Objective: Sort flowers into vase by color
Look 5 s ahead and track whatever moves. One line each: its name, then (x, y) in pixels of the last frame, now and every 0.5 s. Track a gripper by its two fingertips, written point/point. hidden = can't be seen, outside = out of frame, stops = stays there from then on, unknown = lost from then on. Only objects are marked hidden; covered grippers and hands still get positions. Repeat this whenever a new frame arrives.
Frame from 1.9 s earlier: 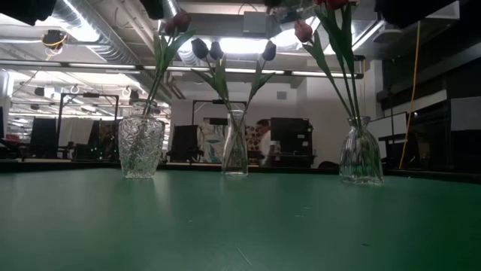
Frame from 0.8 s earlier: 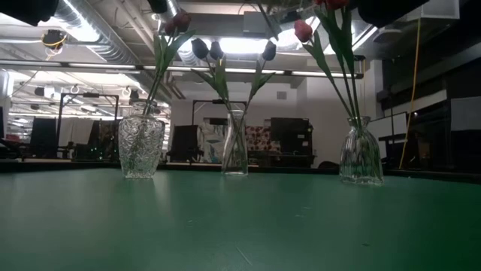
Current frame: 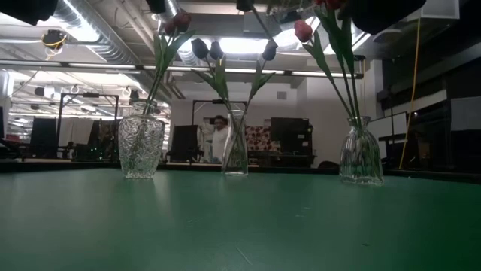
dark red tulip with green stem: (254, 8) (248, 9) (238, 7) (228, 5) (219, 3) hidden hidden (136, 10) (134, 6) (124, 8) (124, 18)

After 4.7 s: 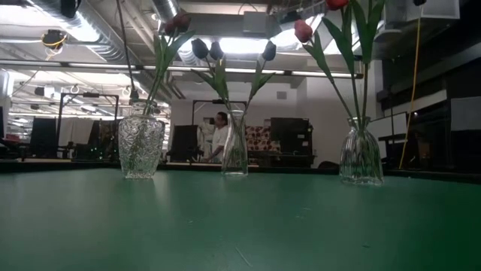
dark red tulip with green stem: (119, 9) (127, 24) (134, 40) (135, 59) (134, 72) (136, 75) (142, 82) (142, 85) (129, 84) stops
robot's left gripper: outside (143, 3)/(143, 2) (144, 26)/(144, 25) (144, 39)/(145, 35) (145, 55)/(149, 46) (141, 64)/(144, 54) (145, 73)/(150, 65) (143, 86)/(149, 79) (120, 89)/(125, 80) (119, 45)/(117, 24) outside

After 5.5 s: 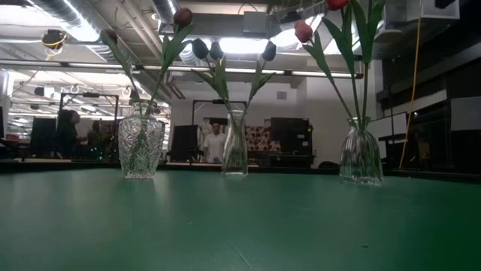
robot's left gripper: outside outside outside outside outside outside (51, 12)/outside (52, 26)/(9, 9) (107, 67)/(85, 55) (124, 67)/(109, 56) (118, 55)/(101, 43)
robot's right gripper: outside outside outside outside (432, 17)/(406, 35) (419, 29)/(397, 44) (393, 58)/(379, 69) (390, 67)/(377, 77) stops

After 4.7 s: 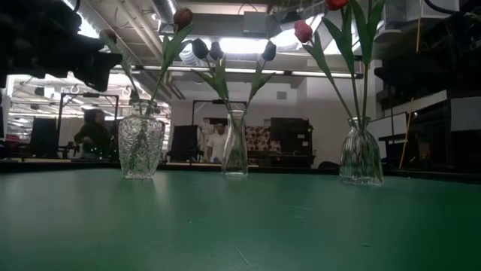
robot's left gripper: (119, 58)/(102, 46) (119, 53)/(103, 40) (119, 53)/(103, 40) (123, 32)/(110, 16) (116, 37)/(100, 20) stops
robot's right gripper: (392, 67)/(378, 77) (392, 67)/(378, 77) (390, 68)/(377, 78) (394, 38)/(379, 52) (393, 52)/(379, 65) stops

